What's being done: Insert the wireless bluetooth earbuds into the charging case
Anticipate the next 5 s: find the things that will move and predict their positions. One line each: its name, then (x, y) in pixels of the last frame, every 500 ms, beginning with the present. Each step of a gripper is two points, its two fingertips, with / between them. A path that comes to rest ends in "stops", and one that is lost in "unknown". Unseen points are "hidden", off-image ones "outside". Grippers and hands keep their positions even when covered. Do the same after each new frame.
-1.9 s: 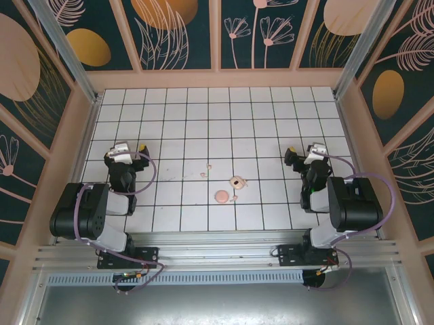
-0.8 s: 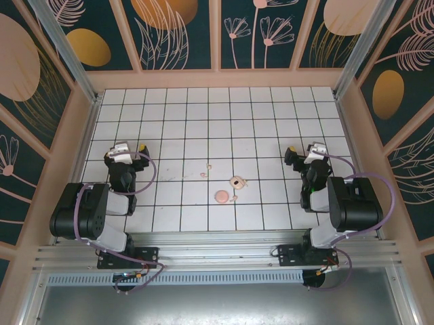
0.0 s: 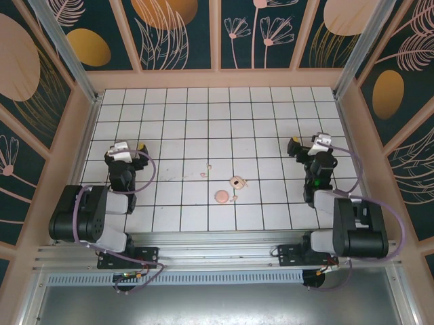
robot's left gripper: (116, 149)/(139, 145) (124, 128)/(142, 126) (177, 131)/(192, 133) (194, 142)/(207, 144) (217, 179)/(230, 183) (215, 190)/(228, 195) (217, 191)/(229, 196) (215, 193)/(227, 198) (216, 194)/(225, 198) (216, 187)/(224, 193) (231, 160)/(237, 169)
robot's right gripper: (296, 138)/(320, 141) (296, 128)/(317, 136) (269, 149)/(287, 157) (256, 164)/(272, 170) (268, 161)/(283, 170) (268, 161)/(283, 170) (267, 161)/(282, 170) (267, 163)/(281, 171) (266, 162)/(281, 171) (261, 161)/(274, 168) (260, 151)/(269, 154)

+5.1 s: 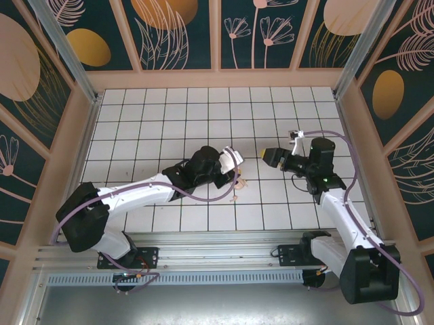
round pink charging case: hidden hidden hidden hidden (246, 159) (252, 152) (251, 153) (244, 161) (236, 167) (232, 167) (232, 167)
robot's left gripper: (232, 160)/(238, 169) (237, 159)/(242, 169) (241, 157)/(245, 168) (242, 158)/(247, 169) (237, 148)/(250, 172) (217, 130)/(233, 148) (230, 142)/(236, 159) (229, 149)/(232, 167) (227, 153)/(226, 173) (228, 159)/(226, 174) (228, 164)/(227, 172)
robot's right gripper: (261, 152)/(269, 153) (253, 162)/(257, 160) (244, 164)/(247, 162) (243, 165)/(246, 163) (248, 160)/(249, 158) (256, 152)/(258, 150) (254, 156)/(255, 153) (247, 165)/(248, 161) (239, 171)/(239, 167) (234, 172)/(234, 167) (233, 172)/(233, 167)

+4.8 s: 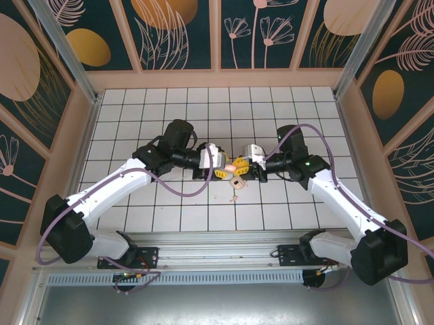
robot's left gripper: (228, 161)/(227, 173) (229, 165)/(228, 171) (232, 166)/(232, 170) (236, 162)/(236, 166) (236, 163)/(236, 168) (236, 163)/(235, 169) (229, 154)/(230, 173) (225, 159)/(225, 174) (226, 167)/(226, 174) (228, 168)/(227, 173) (231, 168)/(231, 172)
robot's right gripper: (233, 172)/(233, 167) (234, 173)/(234, 166) (248, 182)/(251, 167) (248, 182)/(252, 164) (243, 177)/(245, 163) (241, 170)/(242, 164) (239, 165)/(240, 160) (233, 174)/(233, 170) (231, 172)/(231, 168) (234, 176)/(234, 165) (241, 179)/(242, 167)

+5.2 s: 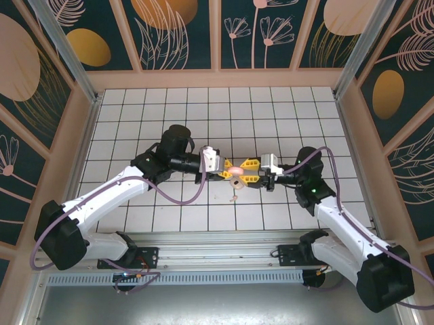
round pink charging case: (235, 171) (234, 168) (233, 168) (233, 168) (233, 169) (232, 169) (232, 169) (232, 167) (232, 166) (231, 164) (220, 159)
robot's left gripper: (232, 169)/(231, 172) (232, 165)/(231, 176) (231, 164)/(231, 175) (232, 165)/(231, 175) (232, 167)/(231, 173) (232, 165)/(231, 175) (231, 166)/(231, 176) (231, 167)/(231, 173) (231, 167)/(231, 174) (230, 170)/(231, 175) (221, 163)/(222, 167)
robot's right gripper: (240, 177)/(240, 168) (238, 172)/(238, 168) (238, 171)/(238, 168) (237, 172)/(237, 168) (236, 173)/(236, 164) (234, 171)/(235, 167) (234, 171)/(235, 167) (234, 172)/(235, 163) (235, 163)/(237, 154) (237, 163)/(240, 152) (240, 158)/(244, 148)

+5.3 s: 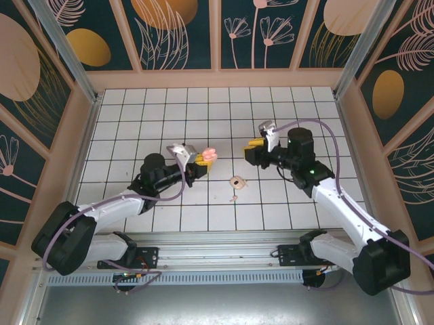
round pink charging case: (210, 155) (198, 152) (200, 154) (202, 154) (202, 153) (202, 151) (202, 150) (202, 149) (203, 150) (205, 154) (207, 156)
pink earbud: (234, 198) (234, 198) (234, 198) (234, 198) (233, 198) (231, 198) (230, 197) hidden hidden hidden (222, 144)
robot's left gripper: (209, 159)/(211, 162) (198, 156)/(201, 158) (201, 158)/(203, 161) (202, 157)/(204, 159) (202, 156)/(204, 158) (202, 155)/(204, 157) (202, 154)/(204, 156) (202, 152)/(204, 154) (203, 154)/(205, 156) (206, 158)/(207, 161) (207, 160)/(208, 163)
robot's right gripper: (243, 149)/(249, 144) (242, 171)/(249, 172) (234, 193)/(241, 196) (235, 198)/(241, 201) (232, 195)/(237, 197) (231, 194)/(234, 195) (230, 190)/(233, 191) (232, 179)/(235, 180) (232, 168)/(235, 168) (230, 157)/(233, 156) (222, 145)/(225, 144)

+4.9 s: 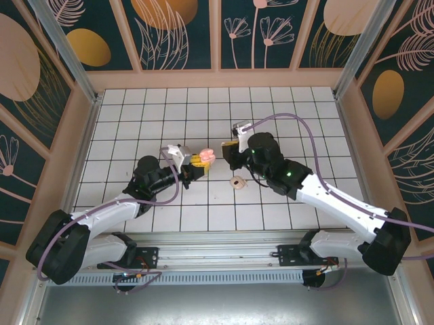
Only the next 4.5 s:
pink earbud: (223, 144) (215, 146) (210, 150) stops
robot's right gripper: (224, 146)/(227, 145) (213, 149)/(215, 147) (211, 152)/(214, 150) (211, 156)/(213, 154) (210, 158)/(213, 155) (210, 158)/(213, 156) (209, 159)/(213, 156) (209, 162)/(215, 157) (210, 158)/(216, 152) (213, 154)/(220, 150)

